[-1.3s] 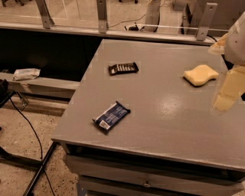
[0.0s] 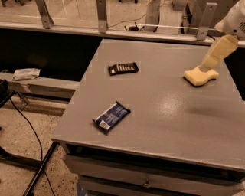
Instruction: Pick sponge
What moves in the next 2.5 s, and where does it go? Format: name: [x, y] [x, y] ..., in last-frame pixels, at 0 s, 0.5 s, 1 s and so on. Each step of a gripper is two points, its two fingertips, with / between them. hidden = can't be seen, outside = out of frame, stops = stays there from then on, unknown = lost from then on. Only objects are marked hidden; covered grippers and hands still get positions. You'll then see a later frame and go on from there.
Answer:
robot gripper: [203, 70]/[215, 28] [197, 71]/[208, 40] [192, 72]/[202, 52] [188, 73]/[196, 62] [189, 75]/[193, 66] [190, 77]/[189, 70]

